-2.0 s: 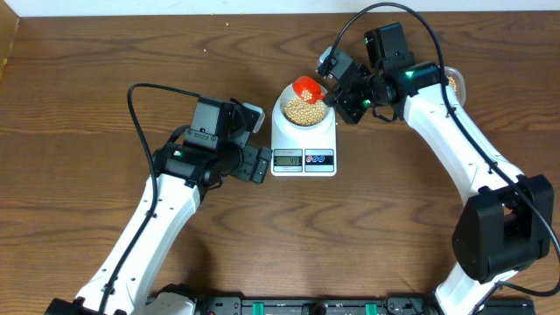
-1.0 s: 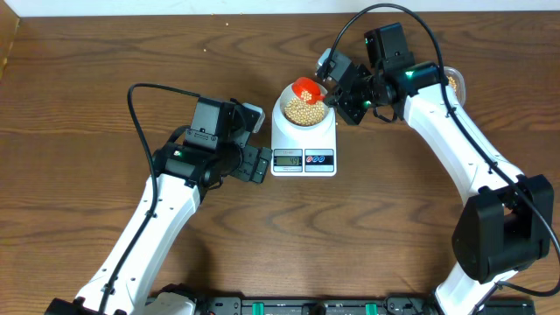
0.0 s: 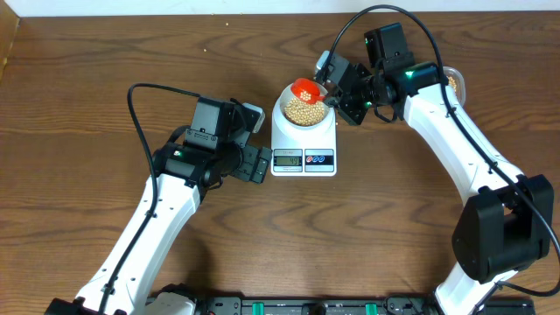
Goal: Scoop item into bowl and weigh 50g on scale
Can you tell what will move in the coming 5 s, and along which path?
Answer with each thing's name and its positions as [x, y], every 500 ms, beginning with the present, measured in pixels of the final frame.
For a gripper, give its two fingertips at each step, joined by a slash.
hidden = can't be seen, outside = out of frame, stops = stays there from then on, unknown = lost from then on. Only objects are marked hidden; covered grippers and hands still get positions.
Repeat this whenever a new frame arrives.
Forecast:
red plastic scoop: [314, 94] [316, 93] [317, 92] [318, 91] [322, 90] [322, 91] [320, 92] [318, 92] [318, 92] [318, 91] [353, 86]
robot's right gripper: [326, 100]/[326, 100] [325, 102]/[325, 102] [329, 99]/[329, 99] [329, 99]/[329, 99] [332, 98]/[332, 98] [332, 99]/[332, 99] [331, 99]/[331, 99] [329, 100]/[329, 100] [331, 100]/[331, 100] [330, 100]/[330, 100] [354, 91]/[354, 91]

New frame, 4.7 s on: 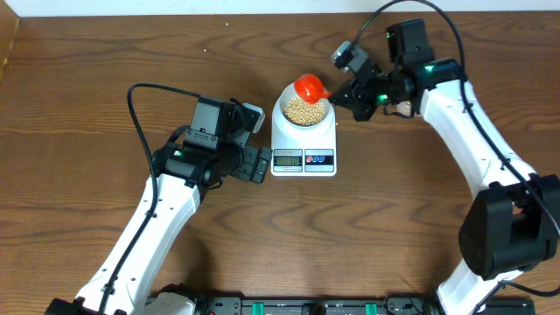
red plastic scoop: [318, 91] [376, 83] [434, 74] [449, 87] [449, 83] [445, 79] [440, 74] [444, 80] [445, 86] [438, 95] [433, 102]
robot's right gripper: [331, 99]/[331, 99] [378, 89]/[378, 89] [444, 86]/[444, 86] [455, 96]/[455, 96] [450, 95]/[450, 95] [445, 85]/[445, 85] [437, 82]/[437, 82] [437, 81]/[437, 81] [433, 91]/[433, 91] [423, 81]/[440, 99] [407, 92]/[438, 113]

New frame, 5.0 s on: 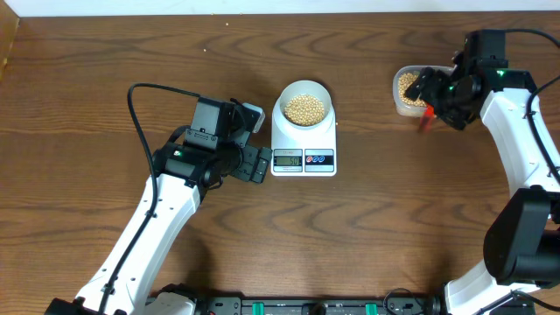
robot's right gripper: [407, 92]/[438, 113] [401, 93]/[437, 105] [439, 46]/[483, 45] [459, 36]/[507, 37] [462, 25]/[512, 26] [452, 45]/[499, 46] [440, 85]/[484, 89] [460, 90]/[511, 96] [471, 138]/[529, 147] [458, 164]/[512, 175] [448, 172]/[499, 181]

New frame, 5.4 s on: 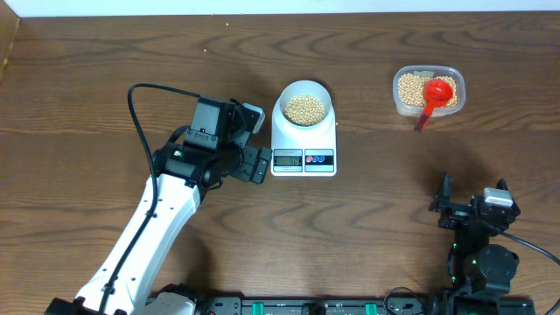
robot's left gripper: [235, 143]/[269, 159] [235, 143]/[269, 159] [235, 143]/[269, 159] [235, 143]/[269, 159] [235, 143]/[269, 159] [221, 130]/[260, 147] [154, 122]/[204, 130] [156, 150]/[204, 154] [157, 168]/[203, 170] [165, 174]/[208, 176] [167, 176]/[209, 178]

